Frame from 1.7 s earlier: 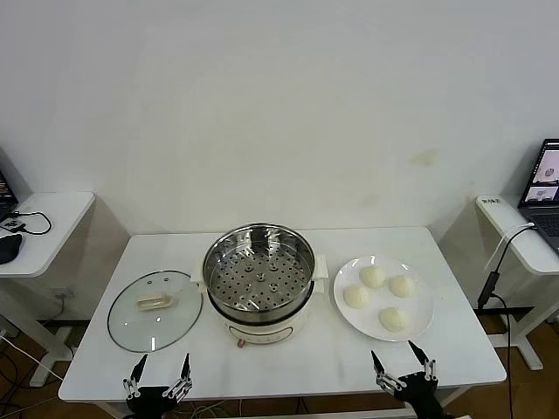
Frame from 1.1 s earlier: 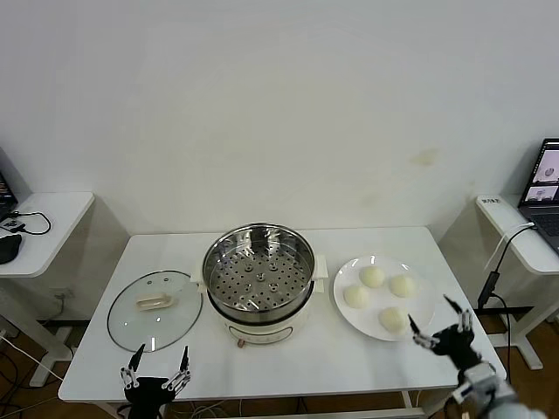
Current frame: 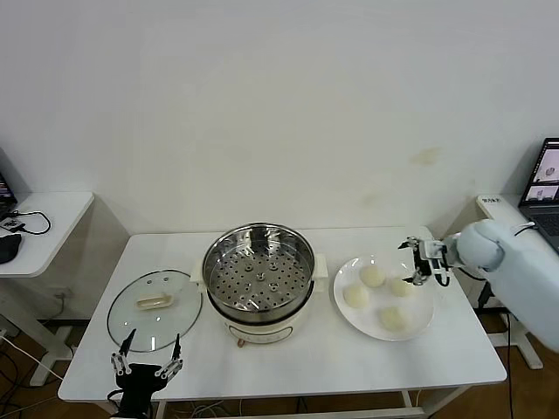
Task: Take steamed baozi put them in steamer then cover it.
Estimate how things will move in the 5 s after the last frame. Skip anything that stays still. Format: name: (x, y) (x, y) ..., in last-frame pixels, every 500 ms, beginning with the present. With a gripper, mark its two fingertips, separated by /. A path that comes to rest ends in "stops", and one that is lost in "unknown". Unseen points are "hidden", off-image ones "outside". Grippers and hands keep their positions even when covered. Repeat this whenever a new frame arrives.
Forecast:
white baozi: (373, 276) (373, 276) (373, 276) (373, 276) (374, 272) (377, 254) (343, 213) (294, 221) (261, 237) (256, 247) (255, 250)
robot's left gripper: (134, 331)/(177, 335) (129, 330)/(173, 334) (127, 331)/(170, 335) (127, 331)/(171, 335) (126, 332)/(170, 336) (131, 329)/(174, 334) (131, 325)/(174, 329) (123, 324)/(167, 328) (118, 320)/(163, 323) (118, 319)/(163, 322) (117, 316)/(162, 319)
robot's right gripper: (397, 257)/(401, 286) (385, 262)/(391, 289) (376, 261)/(381, 288) (372, 267)/(377, 290) (376, 265)/(380, 284) (371, 228)/(376, 249) (323, 195)/(330, 217) (265, 218)/(279, 237) (250, 235)/(268, 249) (244, 242)/(268, 256) (255, 220)/(280, 240)

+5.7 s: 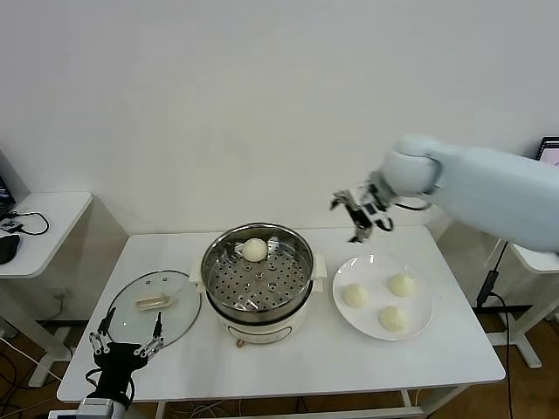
white baozi: (355, 296) (355, 296) (355, 296) (355, 296) (355, 296) (355, 293) (366, 266) (318, 260) (269, 254) (237, 264) (230, 270)
robot's left gripper: (114, 310)/(159, 314) (106, 312)/(151, 316) (99, 314)/(145, 317) (97, 314)/(143, 316) (97, 315)/(143, 317) (96, 314)/(142, 316) (102, 308)/(147, 312) (100, 306)/(146, 310) (89, 306)/(136, 308) stops
robot's right gripper: (356, 224)/(368, 256) (376, 259)/(386, 291) (366, 275)/(375, 305) (356, 280)/(364, 308) (353, 285)/(359, 309) (357, 281)/(363, 302) (363, 242)/(368, 264) (317, 211)/(321, 236) (258, 236)/(262, 260) (234, 257)/(236, 281) (230, 258)/(232, 282)

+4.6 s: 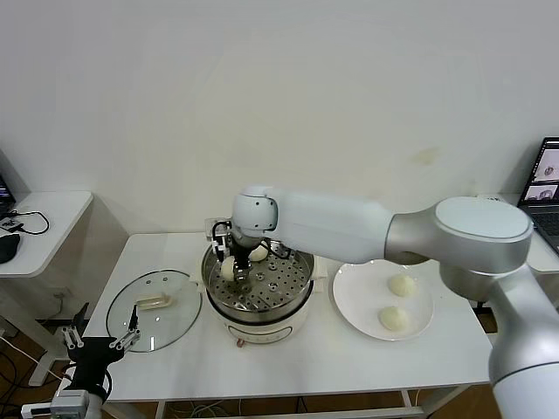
white baozi: (393, 319) (393, 319) (393, 319) (393, 319) (393, 319) (393, 319) (393, 319) (393, 319) (395, 314) (387, 278) (353, 238)
robot's right gripper: (231, 259)/(234, 283) (230, 257)/(232, 283) (239, 244)/(244, 275) (311, 230)/(323, 262) (386, 255)/(399, 288) (401, 287)/(412, 319) (394, 300)/(404, 331) (388, 304)/(396, 331) (393, 305)/(399, 326) (386, 265)/(392, 287) (346, 216)/(353, 239)

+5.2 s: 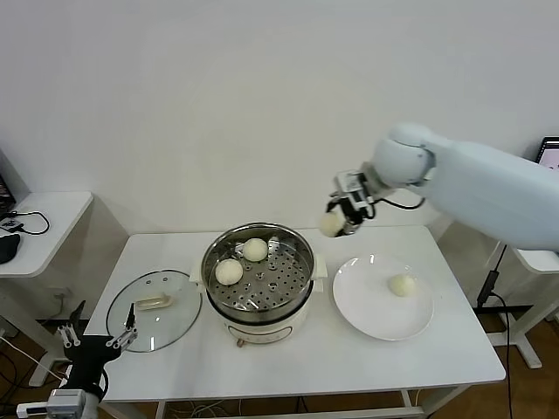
white baozi: (332, 223) (271, 254) (258, 282) (255, 293) stops
robot's left gripper: (84, 302)/(132, 304) (74, 302)/(123, 303) (70, 305)/(120, 305) (70, 305)/(120, 305) (70, 303)/(120, 303) (74, 297)/(124, 299) (83, 292)/(132, 295) (78, 297)/(127, 300) (71, 301)/(121, 303) stops
robot's right gripper: (315, 215)/(324, 238) (261, 253)/(275, 273) (245, 280)/(265, 296) (243, 290)/(266, 303) (242, 280)/(273, 298) (283, 231)/(306, 258) (374, 221)/(385, 253) (410, 251)/(416, 281) (407, 264)/(411, 293) (405, 270)/(408, 297) (403, 276)/(405, 297)

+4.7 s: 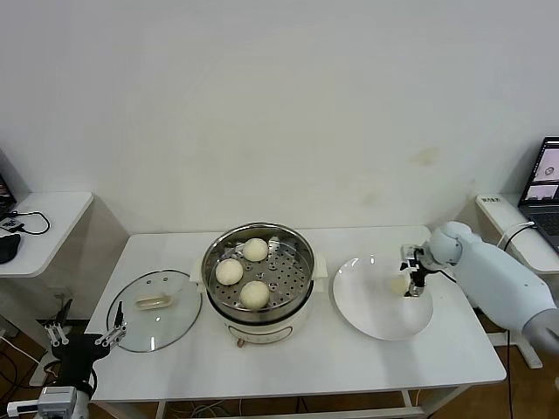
white baozi: (402, 285) (403, 281) (390, 253) (348, 225) (301, 236) (277, 256) (278, 262) stops
robot's left gripper: (71, 301)/(120, 303) (70, 301)/(119, 303) (73, 296)/(123, 298) (73, 292)/(122, 295) (69, 295)/(119, 297) (68, 295)/(117, 297) (68, 295)/(117, 296) (66, 294)/(115, 295) (73, 292)/(122, 294) (84, 288)/(130, 293) (88, 275)/(124, 293)
robot's right gripper: (403, 272)/(406, 297) (404, 275)/(406, 295) (392, 243)/(395, 264) (345, 206)/(349, 229) (295, 228)/(297, 252) (281, 250)/(281, 273) (281, 254)/(281, 278) (286, 238)/(285, 269) (296, 214)/(286, 247) (345, 191)/(315, 215) (461, 242)/(420, 247)

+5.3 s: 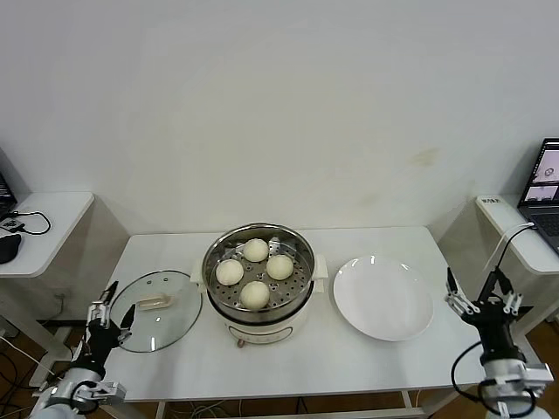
glass lid with cream handle: (155, 311) (155, 311) (155, 311) (155, 311) (155, 311) (155, 311) (154, 311) (150, 309) (134, 297) (126, 280) (129, 268)
robot's left gripper: (115, 281)/(134, 304) (140, 285)/(147, 309) (148, 281)/(153, 304) (148, 275)/(152, 298) (146, 273)/(151, 296) (145, 271)/(150, 294) (145, 281)/(148, 290) (144, 284)/(144, 286) (130, 268)/(131, 270) (108, 247)/(110, 250) (137, 231)/(139, 234)
robot's right gripper: (497, 269)/(452, 268) (519, 294)/(472, 288) (520, 303)/(472, 297) (518, 307)/(470, 301) (516, 309)/(469, 303) (513, 310)/(466, 305) (511, 310)/(464, 305) (509, 310)/(462, 305) (502, 308)/(455, 305) (497, 306)/(451, 305) (489, 305)/(444, 304)

